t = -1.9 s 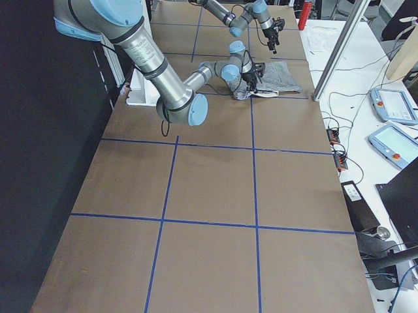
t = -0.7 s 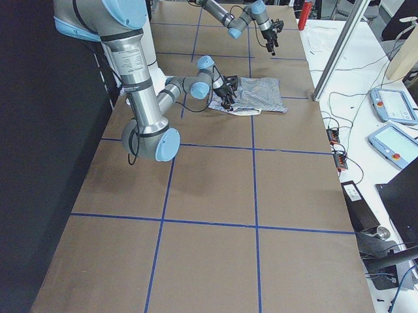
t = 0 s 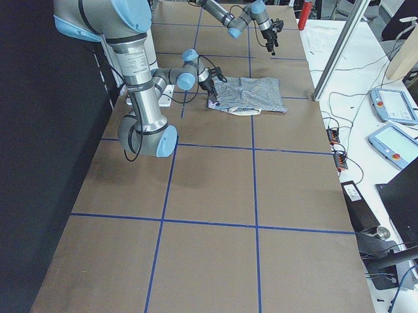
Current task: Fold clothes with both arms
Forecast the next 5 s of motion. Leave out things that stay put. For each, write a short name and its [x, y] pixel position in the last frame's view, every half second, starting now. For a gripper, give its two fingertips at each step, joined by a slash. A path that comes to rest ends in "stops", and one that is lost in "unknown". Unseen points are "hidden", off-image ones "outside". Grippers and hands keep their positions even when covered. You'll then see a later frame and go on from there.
robot's left gripper: [277, 49]/[274, 56] [277, 49]/[274, 56] [277, 49]/[274, 57] [277, 49]/[274, 57] [277, 49]/[274, 57] [277, 49]/[274, 57] [277, 50]/[274, 57] [263, 56]/[262, 61] [233, 63]/[234, 66] [222, 74]/[224, 75] [217, 76]/[219, 78]
robot's right gripper: [215, 97]/[218, 105] [211, 100]/[214, 106] [210, 101]/[213, 105] [215, 102]/[215, 103] [215, 108]/[215, 108] [208, 112]/[209, 113] [209, 101]/[211, 110] [218, 92]/[219, 104] [222, 89]/[221, 102] stops

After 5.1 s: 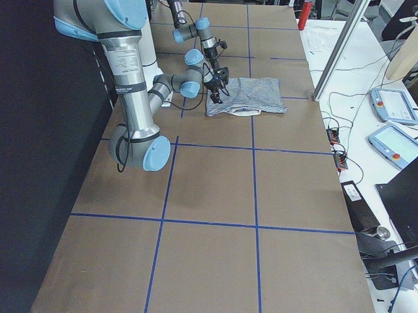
robot's left gripper: [216, 77]/[218, 79] [213, 78]/[214, 80] [211, 79]/[212, 81] [209, 79]/[211, 81] stops
robot's right gripper: [223, 90]/[222, 103] [223, 91]/[222, 104] [223, 91]/[222, 104] [223, 91]/[222, 105] [223, 92]/[222, 105] [223, 92]/[221, 106] [224, 94]/[218, 104] [224, 98]/[223, 108] [220, 103]/[223, 109] [216, 105]/[219, 109] [214, 107]/[217, 110]

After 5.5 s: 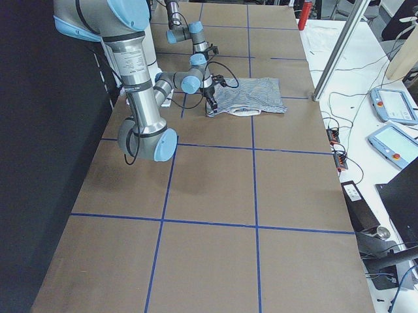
robot's right gripper: [214, 110]/[216, 113] [214, 111]/[215, 113] [213, 111]/[214, 113] [213, 112]/[214, 113] [214, 114]/[214, 114] [213, 118]/[213, 118] [212, 118]/[212, 120] [215, 101]/[215, 111] [221, 99]/[214, 110] [217, 104]/[210, 113] [215, 107]/[208, 114]

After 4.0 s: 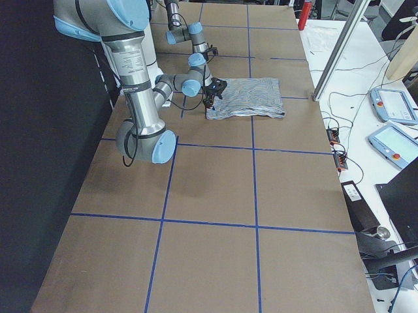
striped shirt: [244, 98] [244, 98] [244, 98] [244, 98] [245, 98] [245, 98] [244, 97] [243, 96] [240, 96] [235, 96] [234, 97]
robot's left gripper: [208, 83]/[209, 83] [208, 83]/[208, 83] [208, 83]/[208, 83] [208, 83]/[208, 84] [208, 84]/[208, 84] [208, 84]/[208, 84] [208, 84]/[208, 84] [206, 79]/[206, 79] [199, 62]/[199, 62] [205, 58]/[205, 58] [227, 57]/[227, 57]
robot's right gripper: [221, 99]/[214, 110] [217, 104]/[210, 113] [215, 107]/[208, 114] [216, 107]/[208, 114] [215, 108]/[210, 112] [215, 107]/[211, 111] [214, 108]/[213, 109] [213, 100]/[213, 100] [203, 85]/[203, 85] [204, 88]/[204, 89] [222, 88]/[222, 89]

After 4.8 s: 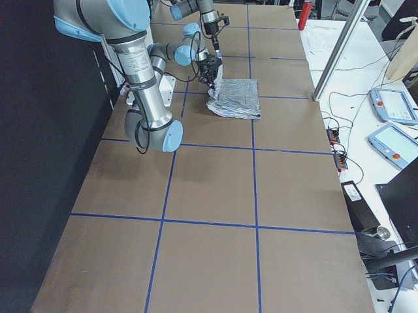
striped shirt: [233, 96] [237, 97] [241, 98] [244, 98] [245, 98] [245, 98] [246, 99] [248, 99] stops
robot's left gripper: [220, 58]/[220, 58] [241, 61]/[241, 61] [253, 67]/[253, 67] [255, 72]/[255, 72] [254, 69]/[254, 73] [253, 66]/[253, 72] [253, 66]/[252, 72] [252, 67]/[252, 73] [255, 72]/[255, 79] [258, 74]/[259, 82] [261, 68]/[261, 76]
robot's right gripper: [215, 88]/[215, 89] [239, 90]/[238, 91] [258, 95]/[258, 95] [262, 100]/[261, 101] [261, 94]/[256, 101] [252, 91]/[247, 100] [256, 104]/[254, 112] [273, 115]/[271, 123] [272, 101]/[271, 111] [269, 100]/[268, 111] [268, 102]/[267, 113]

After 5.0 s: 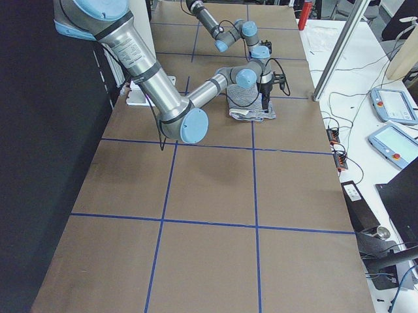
robot's left gripper: [261, 68]/[261, 77] [265, 62]/[265, 71] [263, 48]/[261, 56] [252, 15]/[247, 23] outside/[238, 1] outside outside/[221, 1] stops
robot's right gripper: [268, 102]/[267, 113] [268, 103]/[267, 113] [264, 105]/[265, 116] [252, 130]/[257, 144] [224, 177]/[229, 196] [199, 195]/[199, 218] stops

